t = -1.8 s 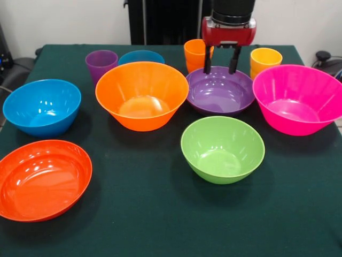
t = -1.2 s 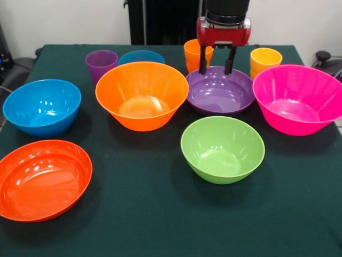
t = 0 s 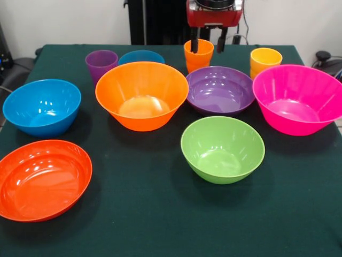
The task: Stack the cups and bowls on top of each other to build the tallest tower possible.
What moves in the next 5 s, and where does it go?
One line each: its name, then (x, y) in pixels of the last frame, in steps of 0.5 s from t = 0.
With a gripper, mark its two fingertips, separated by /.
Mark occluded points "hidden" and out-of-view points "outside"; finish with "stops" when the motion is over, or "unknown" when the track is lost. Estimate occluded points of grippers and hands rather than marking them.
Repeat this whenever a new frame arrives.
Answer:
large orange bowl: (142, 95) (142, 95) (142, 95) (142, 95) (142, 95) (142, 95) (142, 95) (144, 95) (147, 94) stops
shallow purple bowl: (220, 91) (220, 91) (220, 91) (220, 91) (220, 91) (220, 91) (220, 91) (221, 91) (223, 91) (226, 92) (227, 97)
large pink bowl: (300, 99) (300, 99) (300, 99) (300, 99) (300, 99) (300, 99) (300, 99) (301, 99) (303, 99) (305, 99) (308, 101)
gripper: (219, 53)/(200, 53) (216, 64)/(196, 64) (215, 82)/(196, 82) (215, 86)/(196, 86) (209, 86)/(190, 86) (197, 85)/(178, 85) (197, 92)/(179, 92) (204, 97)/(186, 98) (203, 102)/(186, 103) (202, 106)/(184, 107) (192, 108)/(185, 108)

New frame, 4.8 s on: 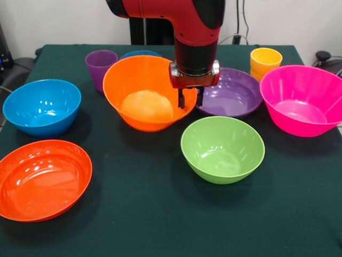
large orange bowl: (149, 93) (148, 95) (148, 95) (146, 96) (143, 98) (140, 97) (141, 98) (142, 101) (142, 104) (140, 108) (138, 111)
shallow purple bowl: (227, 93) (226, 102) stops
gripper: (201, 107)/(184, 108) (191, 108)/(186, 109) (191, 108)/(186, 109) (191, 108)/(186, 108) (187, 106)/(184, 106) (182, 105)/(180, 105) (183, 106)/(181, 106) (183, 112)/(182, 112) (183, 118)/(181, 118) (182, 122)/(180, 122) (181, 125)/(179, 125)

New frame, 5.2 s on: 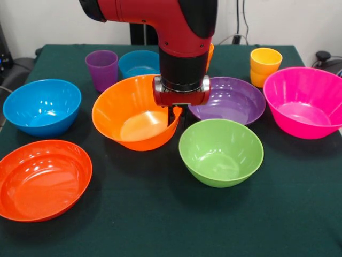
large orange bowl: (137, 112) (137, 117) (136, 122) (136, 129) (134, 133) (133, 137) (133, 142) (135, 149) (138, 160) (139, 167) (140, 172)
green bowl: (221, 153) (223, 154) (226, 157) (229, 159) (230, 160) stops
gripper: (179, 129)/(178, 129) (179, 137)/(178, 137) (179, 142)/(177, 142) (179, 150)/(177, 150) (179, 154)/(178, 154) (179, 157)/(177, 157) (181, 161)/(179, 161) (184, 170)/(182, 170) (189, 181)/(187, 182) (191, 187)/(189, 187) (195, 191)/(193, 191)

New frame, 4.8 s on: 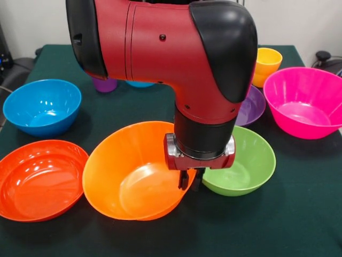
large orange bowl: (140, 171) (141, 173) (142, 174) (142, 174) (142, 174) (142, 179) stops
gripper: (193, 190)/(191, 190) (196, 191)/(194, 191) (196, 191)/(194, 192) (196, 192)/(194, 192) (196, 192)/(194, 192) (204, 192)/(189, 193) (213, 193)/(190, 195) (214, 193)/(191, 195) (214, 193)/(191, 195) (220, 183)/(194, 185) (232, 158)/(204, 160)

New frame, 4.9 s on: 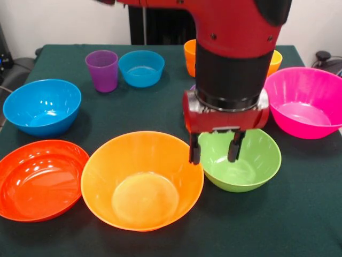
gripper: (230, 164)/(202, 166) (241, 128)/(213, 130) (226, 96)/(201, 98) (206, 84)/(182, 86) (211, 87)/(187, 89) (216, 91)/(192, 93) (215, 92)/(192, 95) (207, 90)/(184, 93) (201, 98)/(179, 100) (202, 112)/(181, 114) (204, 119)/(183, 121)

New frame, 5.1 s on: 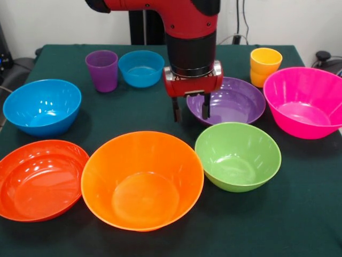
gripper: (204, 119)/(184, 122) (205, 122)/(189, 124) (205, 126)/(205, 126) (209, 126)/(209, 126) (208, 125)/(205, 125) (217, 123)/(197, 127) (216, 121)/(195, 125) (209, 104)/(188, 107) (198, 93)/(178, 96) (201, 91)/(182, 94) (202, 97)/(183, 100)

